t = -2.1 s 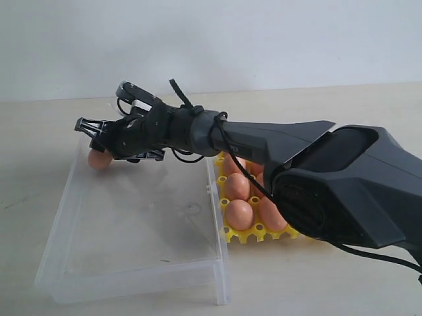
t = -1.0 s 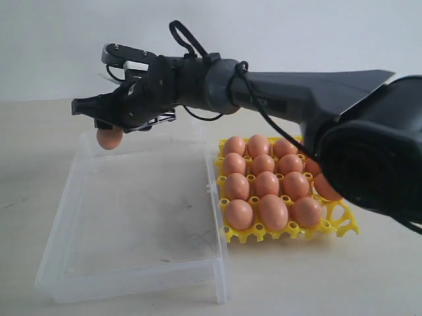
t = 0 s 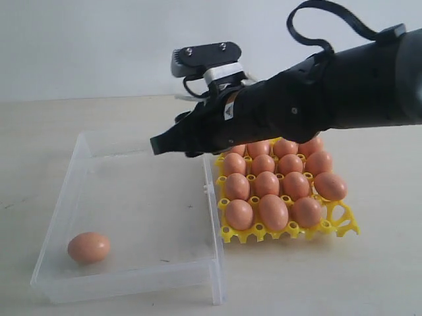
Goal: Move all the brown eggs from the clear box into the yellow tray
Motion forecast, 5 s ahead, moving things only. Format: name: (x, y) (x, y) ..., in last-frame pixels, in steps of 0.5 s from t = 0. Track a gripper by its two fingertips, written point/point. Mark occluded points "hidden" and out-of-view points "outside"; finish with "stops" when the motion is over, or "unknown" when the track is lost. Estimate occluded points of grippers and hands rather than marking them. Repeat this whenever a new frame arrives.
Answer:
brown egg: (89, 248) (77, 274) (73, 271) (71, 268) (72, 269) hidden (74, 275) stops
robot's right gripper: (172, 141)/(196, 133) (93, 184)/(122, 159) (99, 236)/(118, 203) (63, 253)/(75, 210) (43, 281)/(59, 230) (57, 301)/(74, 254) (23, 280)/(54, 235) (43, 263)/(72, 222) (43, 295)/(74, 256) (48, 300)/(78, 260) (53, 266)/(77, 231)

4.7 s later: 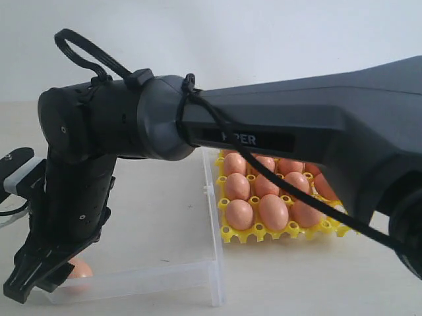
brown egg: (71, 275) (71, 275) (71, 275) (72, 282) (72, 285) (69, 285) (75, 269) (81, 223) (81, 132) (83, 42) hidden
clear plastic box: (133, 211) (133, 211) (133, 211) (133, 215) (133, 218) (130, 218) (127, 218) stops
robot's right gripper: (43, 290)/(74, 249) (50, 256)/(64, 238) (36, 260)/(62, 229) (40, 286)/(66, 256) (51, 299)/(76, 268) (49, 300)/(75, 270) (49, 286)/(74, 257) (61, 238)/(86, 212) (53, 126)/(84, 108) (59, 26)/(95, 19) (197, 71)/(228, 63)

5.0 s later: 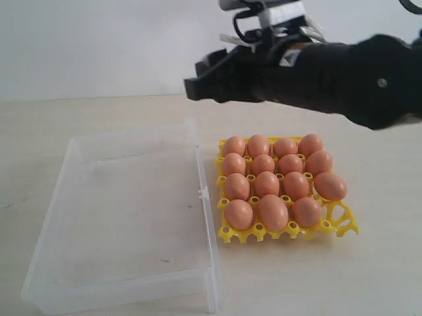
brown egg: hidden (291, 117) hidden hidden hidden hidden hidden hidden (338, 209) stops
robot's right gripper: (197, 71)/(228, 63) (274, 119)/(306, 111) (305, 169)/(338, 165) (320, 191)/(354, 189) (324, 195)/(358, 192) (323, 196)/(356, 194) (322, 195)/(354, 194) (321, 194)/(355, 192) (318, 191)/(361, 189) (322, 160)/(364, 160) (371, 101)/(372, 101)

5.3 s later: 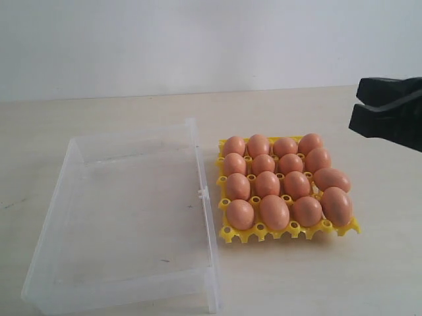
brown egg: (337, 207) (337, 207) (337, 207) (337, 207) (337, 207) (336, 207) (336, 207) (333, 208) (328, 211) stops
brown egg: (332, 180) (332, 180) (332, 180) (332, 180) (332, 182) (331, 182) (331, 182) (327, 184) (319, 186) stops
yellow egg tray: (282, 191) (282, 191) (282, 191) (282, 191) (282, 191) (282, 191) (282, 191) (280, 191) (275, 190) stops
robot's right gripper: (364, 85)/(364, 85) (371, 66)/(372, 66) (348, 120)/(389, 120) (320, 159)/(356, 160) (315, 173)/(351, 175) (310, 173)/(342, 176) (308, 165)/(339, 167) (309, 171)/(339, 172) (299, 176)/(329, 176) (298, 167)/(327, 168) (402, 37)/outside

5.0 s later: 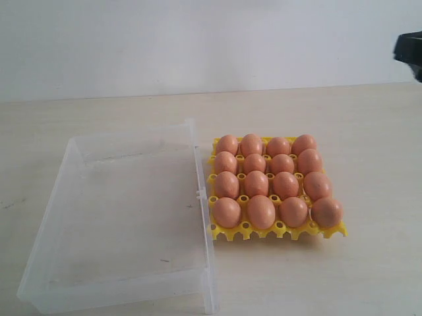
robot's right gripper: (402, 37)/outside outside outside outside outside outside outside outside outside stops

